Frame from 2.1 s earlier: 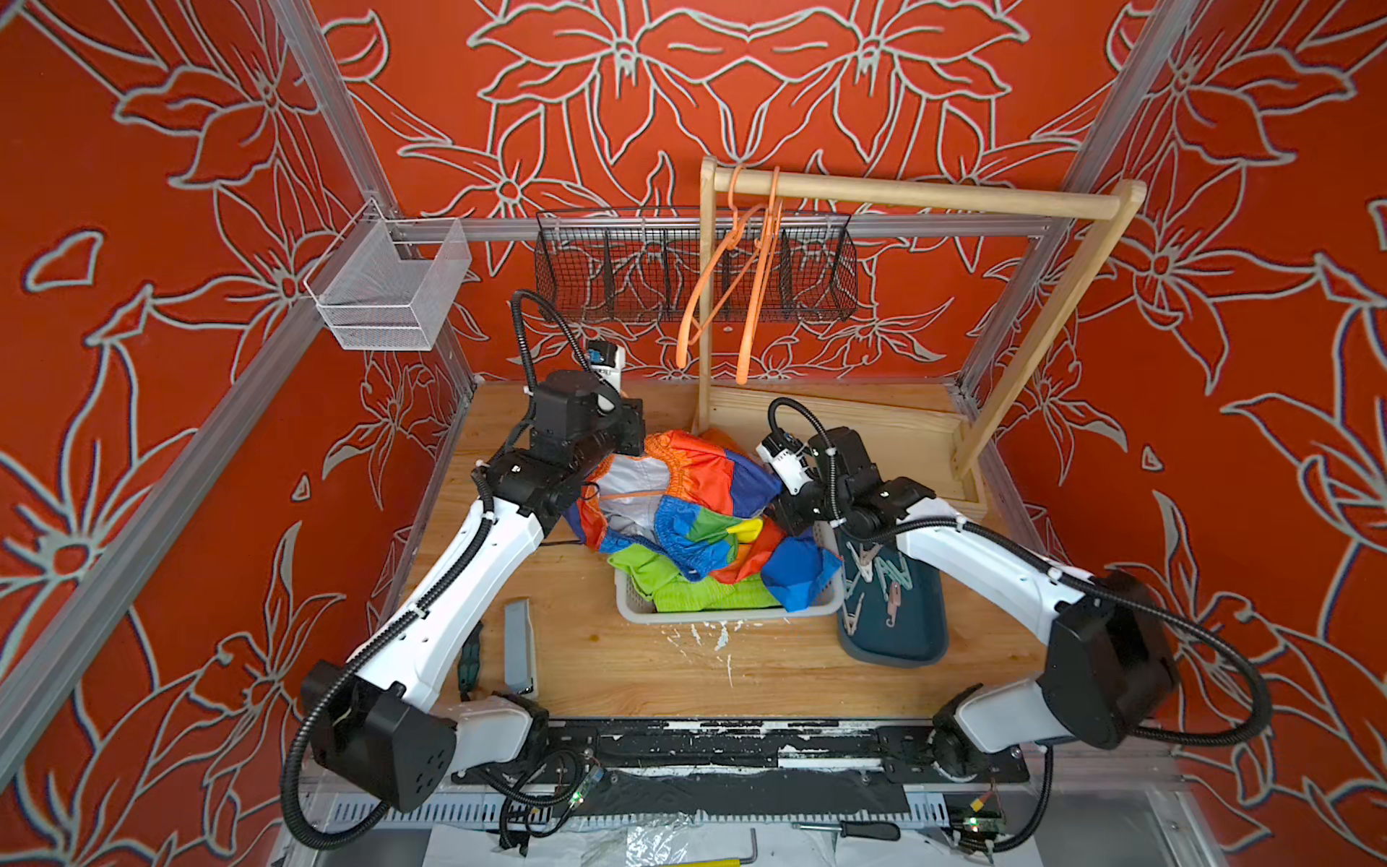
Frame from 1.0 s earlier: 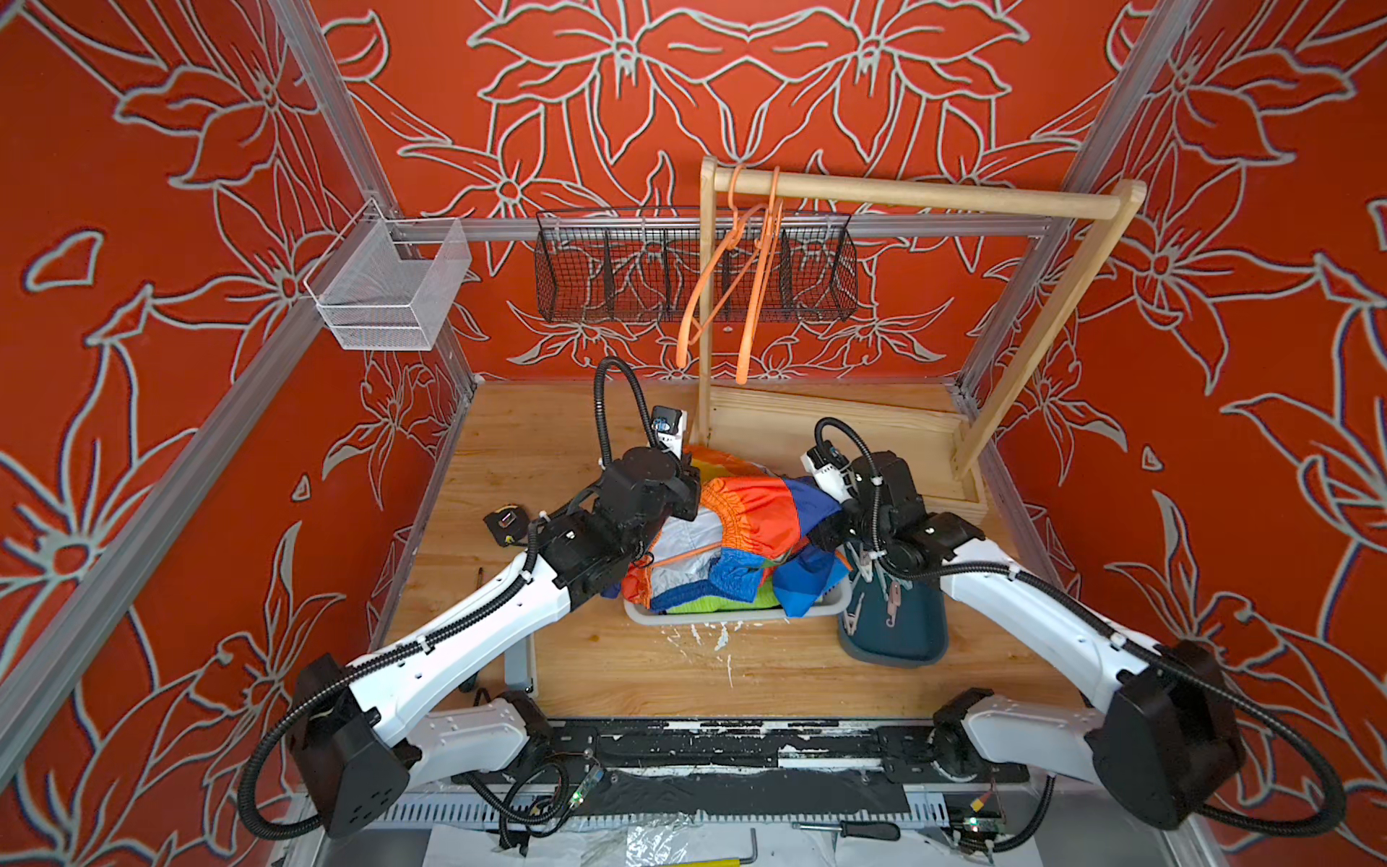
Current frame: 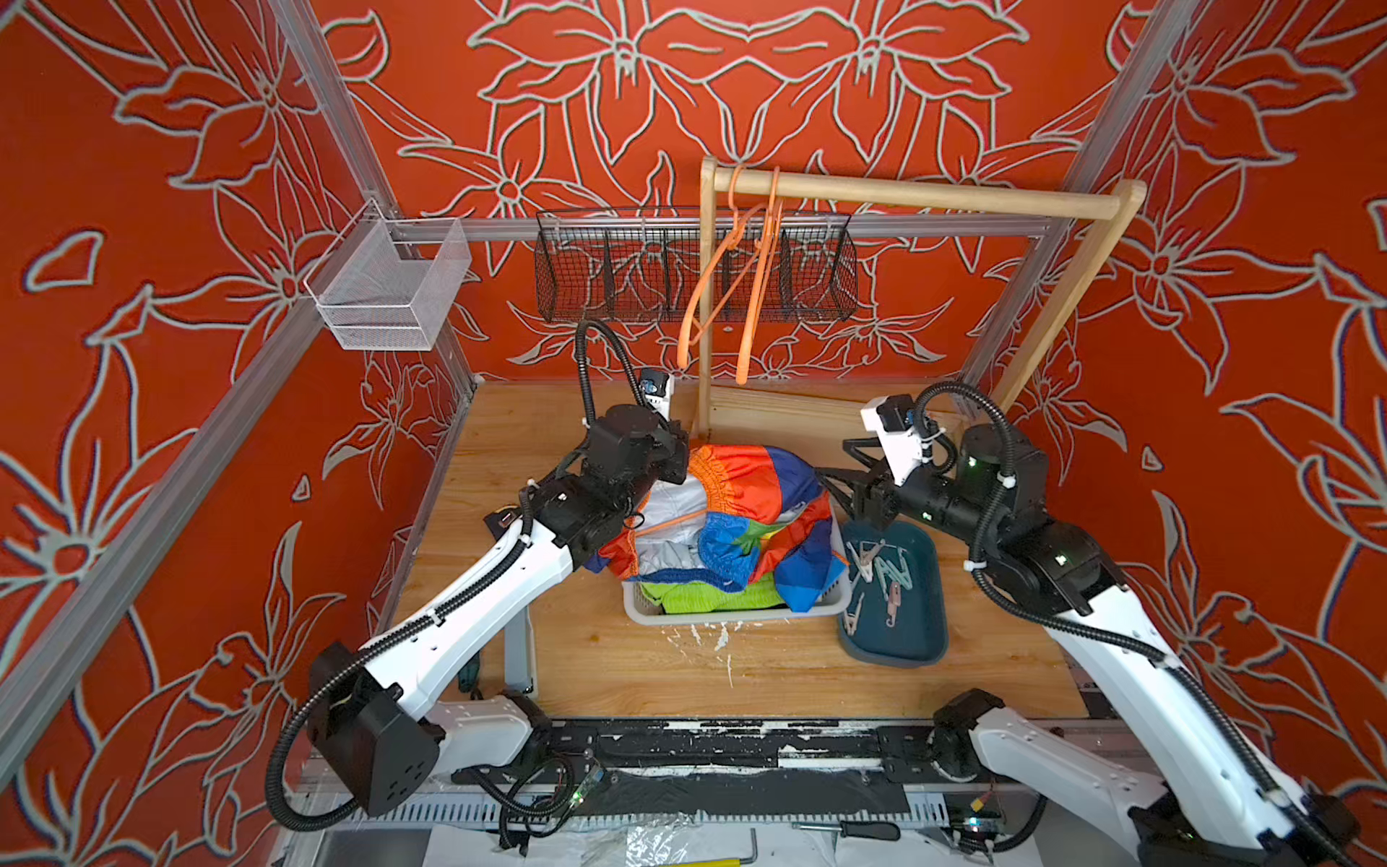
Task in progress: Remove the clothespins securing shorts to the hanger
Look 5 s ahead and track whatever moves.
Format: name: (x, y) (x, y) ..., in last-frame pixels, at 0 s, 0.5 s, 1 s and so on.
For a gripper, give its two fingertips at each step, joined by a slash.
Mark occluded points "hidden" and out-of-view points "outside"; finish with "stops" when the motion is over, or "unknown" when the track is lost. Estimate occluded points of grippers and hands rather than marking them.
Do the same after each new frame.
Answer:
rainbow shorts: (722, 525) (730, 531) (732, 531) (737, 531) (732, 527) (720, 505) (720, 499) (720, 493) (720, 492) (726, 490) (735, 490)
orange plastic hanger: (678, 501) (698, 505) (700, 507) (704, 488) (700, 475) (715, 462) (717, 457) (719, 452) (722, 451) (732, 451) (741, 453)
pale pink clothespin: hidden hidden hidden hidden hidden (639, 427) (641, 416) (643, 405) (644, 403) (670, 392) (683, 392)
robot's left gripper: (675, 424)/(680, 425) (713, 427)/(718, 428) (724, 430)/(729, 432) (717, 422)/(732, 429) (658, 395)/(710, 411) (535, 433)/(586, 429) (577, 449)/(616, 448) (609, 444)/(627, 445) (618, 445)/(619, 445) (636, 429)/(638, 429) (648, 428)/(650, 429)
robot's right gripper: (807, 470)/(833, 446) (759, 474)/(779, 444) (743, 477)/(755, 456) (742, 475)/(743, 472) (747, 471)/(748, 468) (761, 459)/(763, 456) (764, 451)/(765, 448) (762, 451)/(763, 448) (763, 453)/(764, 450) (763, 460)/(769, 448) (769, 461)/(788, 436)

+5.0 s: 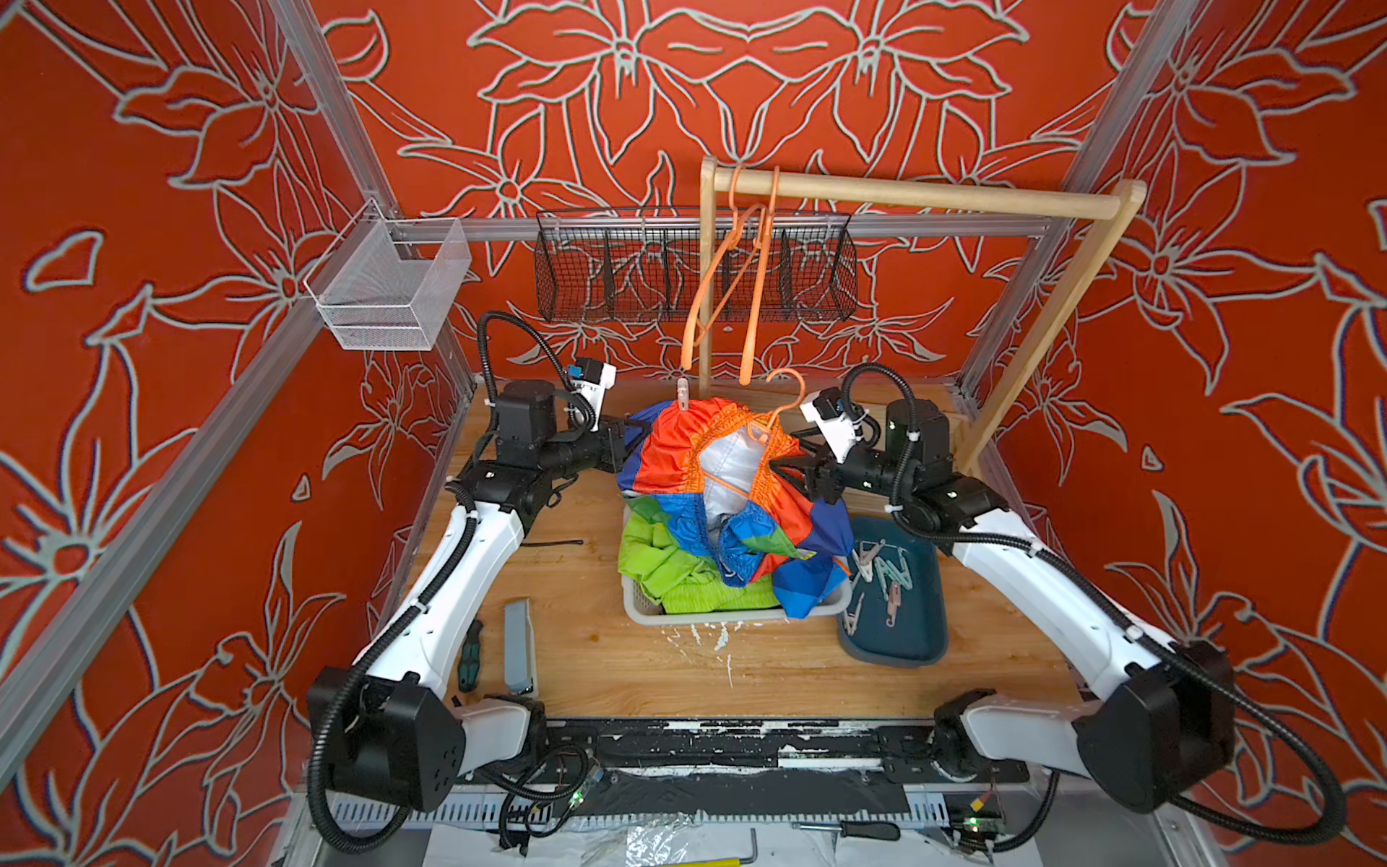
rainbow shorts: (735, 490) (747, 511) (760, 526) (765, 529) (768, 532) (772, 535) (774, 535) (774, 535) (774, 535) (754, 526) (724, 499)
orange plastic hanger: (741, 453) (758, 481) (775, 499) (782, 501) (786, 504) (793, 512) (795, 512) (795, 512) (795, 512) (770, 501) (736, 471)
pale pink clothespin: (683, 392) (703, 418) (728, 435) (736, 438) (740, 443) (743, 448) (741, 457) (741, 457) (746, 442) (776, 446) (840, 502)
robot's left gripper: (648, 428)/(650, 429) (665, 451)/(668, 452) (688, 465)/(691, 466) (693, 468)/(696, 470) (694, 470)/(696, 472) (699, 476)/(701, 478) (700, 478)/(702, 480) (699, 481)/(701, 482) (701, 478)/(703, 480) (683, 473)/(686, 474) (621, 442)/(624, 443)
robot's right gripper: (769, 461)/(788, 436) (795, 457)/(821, 426) (739, 474)/(749, 440) (728, 467)/(737, 435) (738, 461)/(750, 430) (735, 450)/(745, 421) (734, 443)/(739, 427) (735, 440)/(738, 431) (739, 421)/(742, 412) (760, 420)/(764, 410) (835, 474)/(844, 468)

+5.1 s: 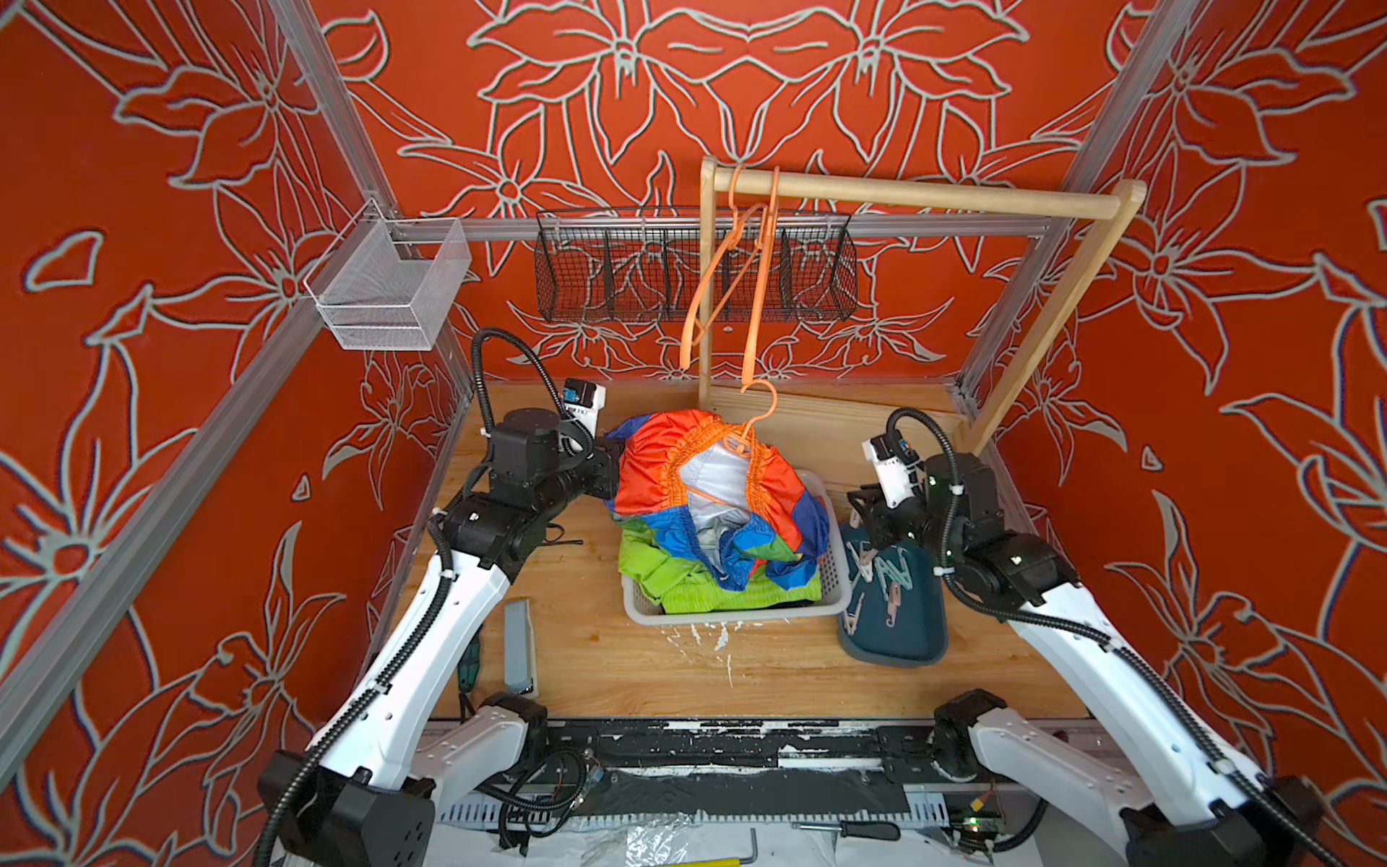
rainbow shorts: (717, 492) (717, 492) (724, 497) (730, 501) (732, 503) (736, 503) (746, 501) (746, 500) (745, 503) (751, 515) (756, 522)
pale pink clothespin: (854, 516) (884, 581) (881, 571) (879, 561) (878, 557) (878, 557) (878, 557) (878, 557) (878, 557) (878, 557) hidden
robot's left gripper: (618, 442)/(621, 442) (620, 443)/(623, 444) (630, 445)/(633, 446) (641, 447)/(644, 448) (643, 447)/(645, 448) (643, 447)/(645, 448) (609, 432)/(660, 447) (659, 446)/(714, 480) (669, 441)/(701, 458) (683, 437)/(684, 437) (647, 414)/(648, 414)
robot's right gripper: (845, 492)/(856, 488) (870, 532)/(889, 534) (868, 500)/(898, 503) (825, 419)/(843, 416) (790, 416)/(802, 414) (780, 407)/(781, 407) (777, 394)/(778, 394) (766, 392)/(767, 392) (761, 397)/(762, 396) (764, 418)/(765, 417) (783, 444)/(784, 442)

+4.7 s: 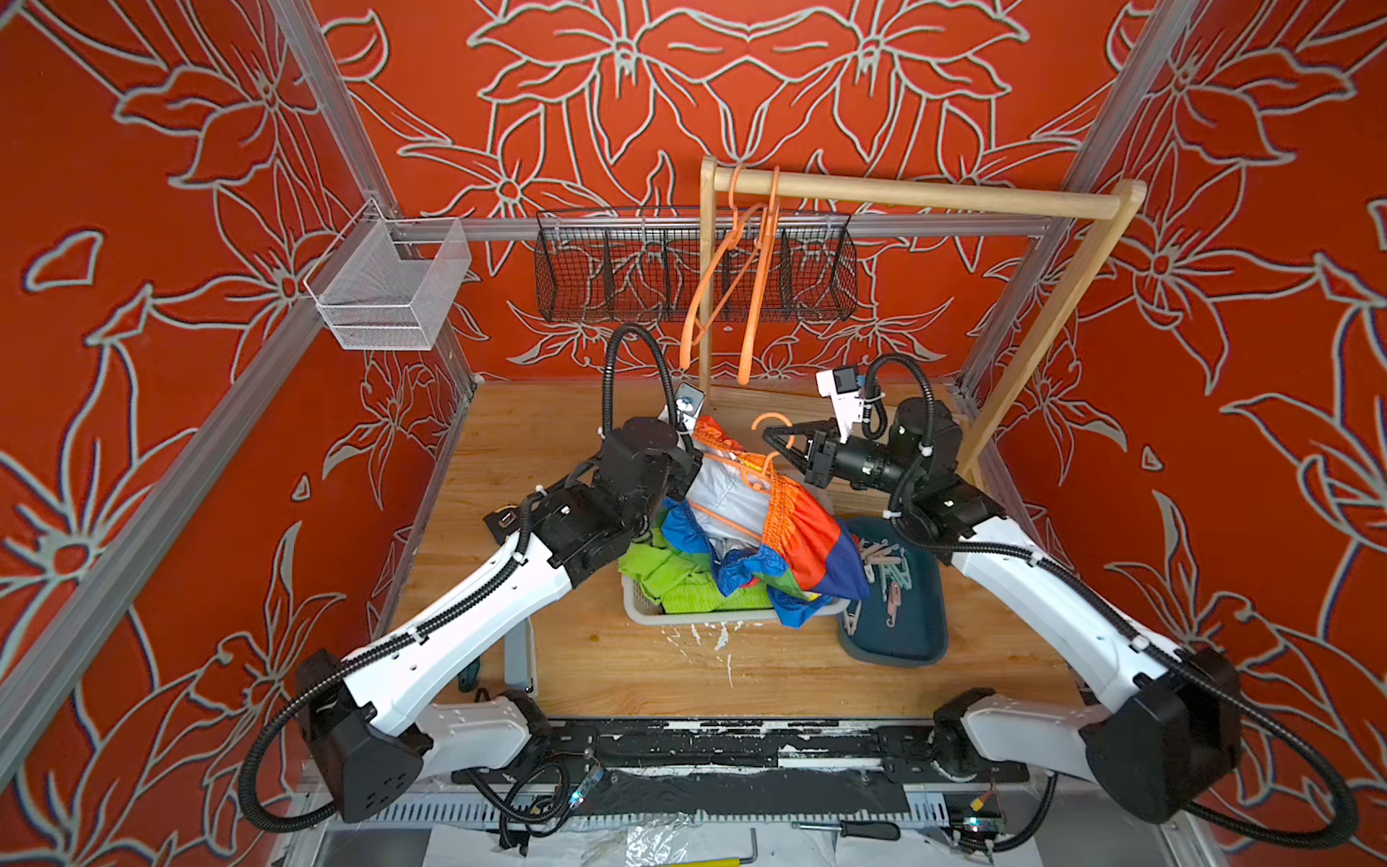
orange plastic hanger: (741, 488) (748, 481) (760, 465) (766, 442) (726, 440) (704, 443) (685, 439) (663, 429) (720, 413) (777, 398) (814, 439)
robot's left gripper: (675, 427)/(676, 427) (632, 411)/(633, 411) (633, 444)/(634, 444) (698, 451)/(699, 452) (742, 483)/(743, 484) (735, 539)/(736, 539) (722, 548)/(722, 548) (719, 548)/(720, 548) (710, 543)/(711, 544) (677, 532)/(721, 544) (635, 485)/(697, 500)
robot's right gripper: (765, 434)/(766, 433) (795, 449)/(796, 448) (833, 428)/(835, 427) (817, 396)/(818, 395) (758, 383)/(759, 383) (733, 387)/(734, 387) (723, 373)/(723, 373) (688, 357)/(689, 356) (688, 291)/(689, 289) (771, 311)/(772, 309) (814, 370)/(816, 369)

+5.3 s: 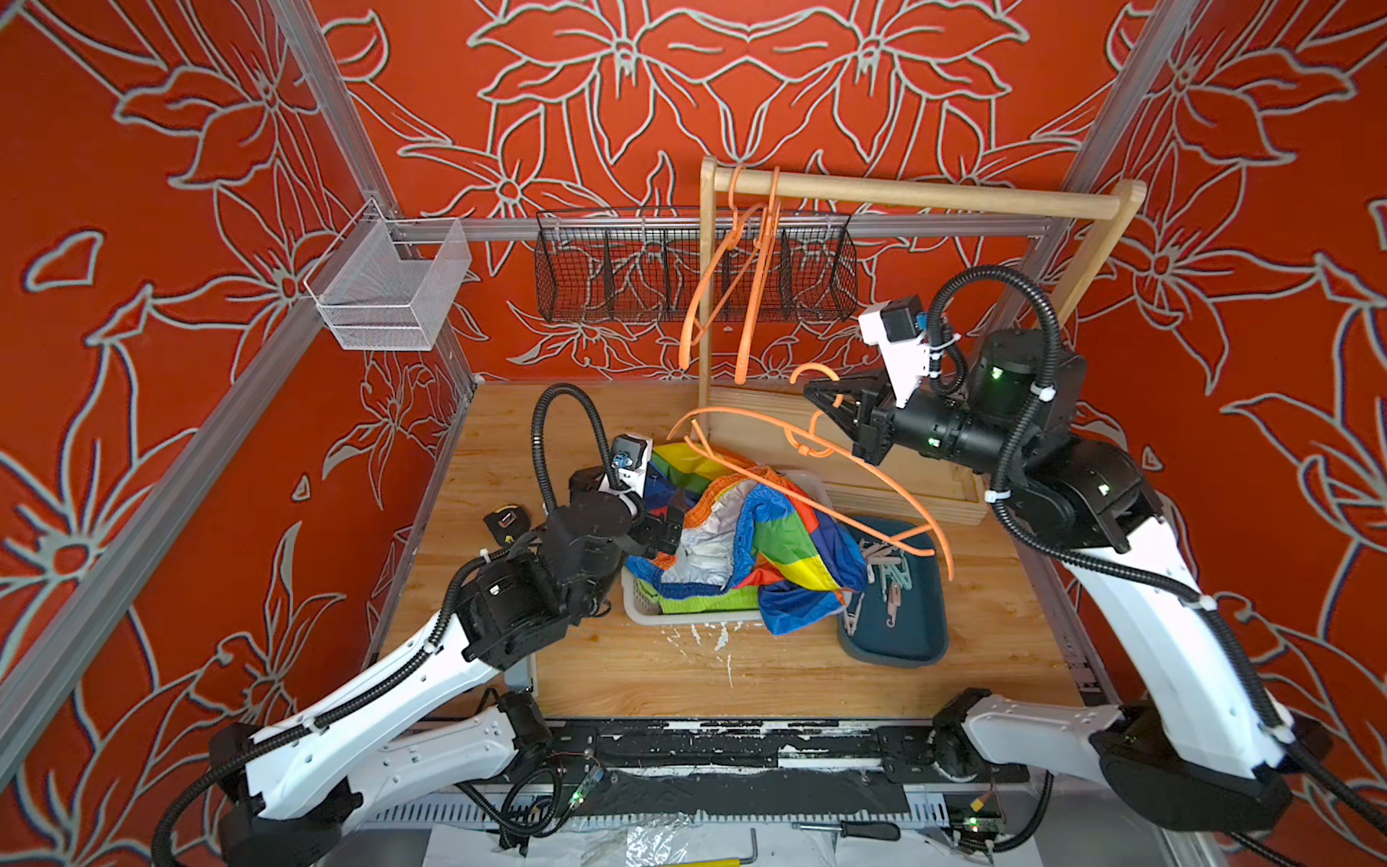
orange plastic hanger: (813, 466) (800, 490) (792, 482) (783, 460) (773, 438) (771, 423) (782, 423) (838, 410) (908, 391) (993, 305) (942, 259)
robot's left gripper: (617, 465)/(681, 486) (654, 416)/(712, 453) (658, 401)/(697, 428) (678, 436)/(681, 438) (663, 428)/(666, 430) (656, 423)/(659, 425) (622, 404)/(677, 436) (576, 394)/(638, 415) stops
robot's right gripper: (801, 389)/(802, 387) (772, 403)/(773, 402) (765, 405)/(767, 404) (755, 396)/(756, 394) (814, 398)/(841, 372) (836, 420)/(844, 412) (840, 424)/(844, 420) (903, 416)/(909, 413) (958, 414)/(966, 411) (1037, 353)/(1048, 352) (973, 294)/(983, 292)

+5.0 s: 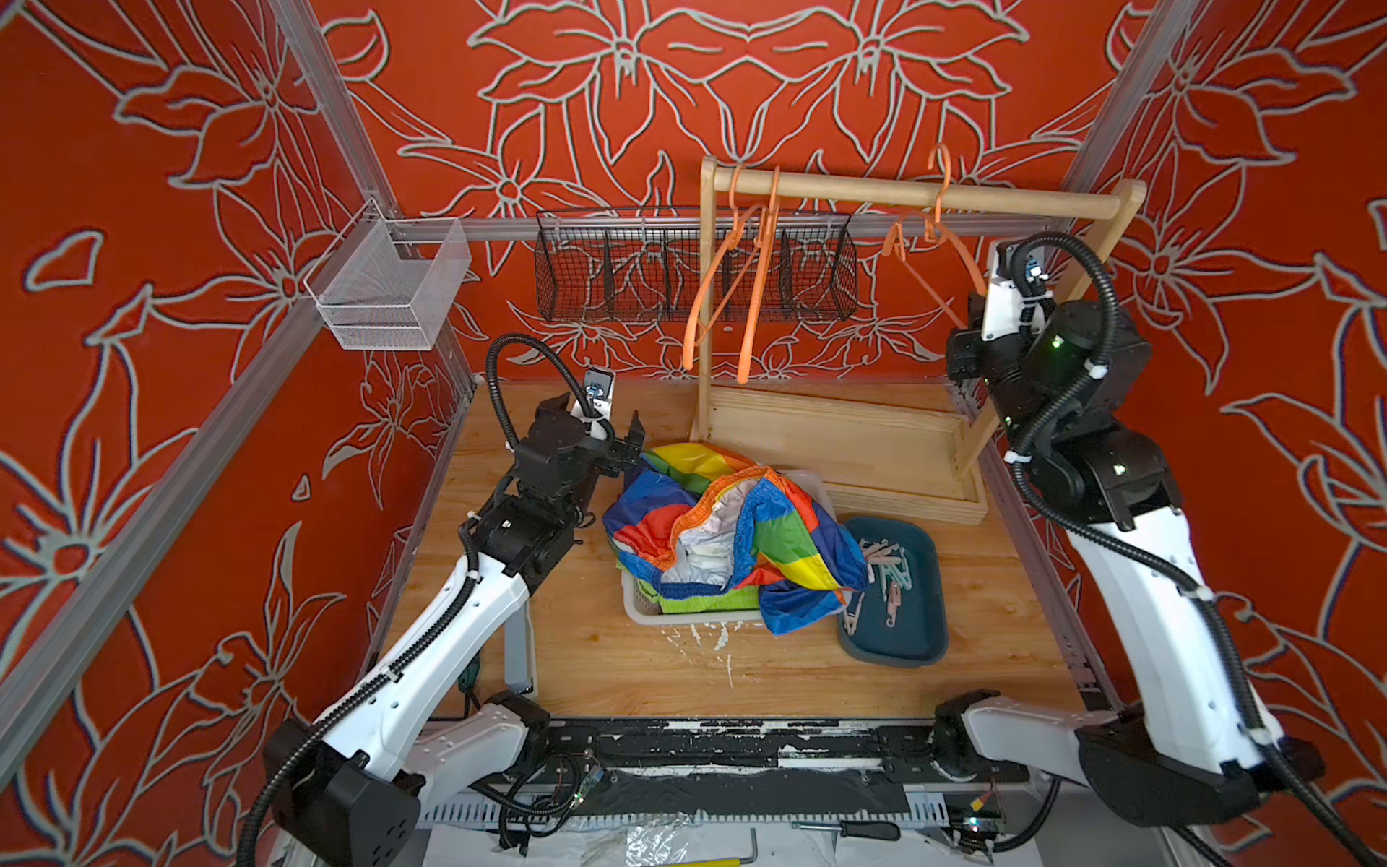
orange plastic hanger: (938, 256) (940, 252) (934, 268) (923, 280) stops
robot's left gripper: (571, 396)/(632, 413) (571, 396)/(632, 413) (570, 395)/(632, 413) (567, 383)/(630, 397) (559, 460)/(620, 463) (578, 502)/(635, 501) (634, 506)/(688, 512) (664, 520)/(716, 530) (666, 525)/(717, 532) (661, 517)/(711, 524) (629, 502)/(686, 508)
robot's right gripper: (971, 293)/(980, 291) (973, 294)/(982, 293) (959, 324)/(967, 323) (938, 351)/(996, 346) (856, 451)/(893, 435) (820, 541)/(824, 538) (775, 537)/(777, 536) (740, 505)/(741, 504) (740, 509)/(742, 508) (743, 499)/(755, 493) (767, 476)/(790, 463)

